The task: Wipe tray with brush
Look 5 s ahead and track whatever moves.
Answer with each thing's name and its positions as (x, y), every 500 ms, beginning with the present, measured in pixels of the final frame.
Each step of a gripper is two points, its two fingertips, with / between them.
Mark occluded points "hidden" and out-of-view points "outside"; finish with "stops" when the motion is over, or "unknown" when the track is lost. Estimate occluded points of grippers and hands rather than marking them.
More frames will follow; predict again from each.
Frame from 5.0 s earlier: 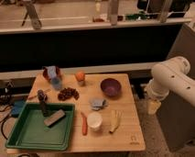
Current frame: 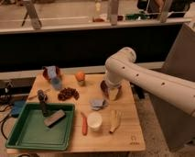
robot's right gripper: (111, 99)/(103, 80) (107, 97)/(99, 78) (102, 95)/(94, 77) (96, 95)/(88, 76) (91, 95)/(83, 77) (87, 95)/(79, 78) (84, 95)/(76, 79) (82, 95)/(75, 81) (81, 94)/(76, 84) (75, 94)/(61, 81) (66, 94)/(46, 86)

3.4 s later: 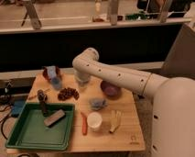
robot's right gripper: (82, 95)/(76, 81) (81, 95)/(76, 84) (76, 95)/(65, 81) (68, 94)/(49, 84) (62, 95)/(40, 95) (57, 98)/(35, 101) (53, 98)/(31, 102) (52, 97)/(31, 100) (52, 98)/(32, 101) (49, 100)/(37, 102) (45, 100)/(43, 100)

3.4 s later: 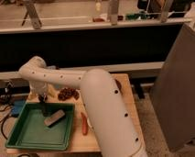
black-handled brush: (43, 102) (43, 102) (43, 103) (43, 103) (38, 108) (34, 113) (33, 110) (34, 110) (36, 114) (38, 119) (40, 123)
green plastic tray: (42, 127) (42, 127) (42, 127) (42, 127) (41, 129) (40, 131) stops
gray rectangular eraser: (55, 119) (55, 119) (55, 119) (55, 119) (54, 120) (53, 121) stops
robot's right gripper: (52, 97)/(31, 100) (52, 98)/(32, 101) (50, 100)/(35, 102) (46, 100)/(43, 101) (39, 104)/(38, 105) (36, 106)/(35, 107) (34, 104)/(33, 104) (30, 100)/(29, 100) (25, 112)/(23, 112) (24, 124)/(23, 124) (30, 133)/(28, 134)

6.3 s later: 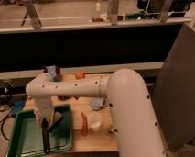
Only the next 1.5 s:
black-handled brush: (46, 134) (41, 135) (27, 142) (24, 149)
robot's right gripper: (46, 126)/(45, 127) (40, 128)/(38, 129) (24, 137)/(23, 138) (25, 148)/(23, 149)

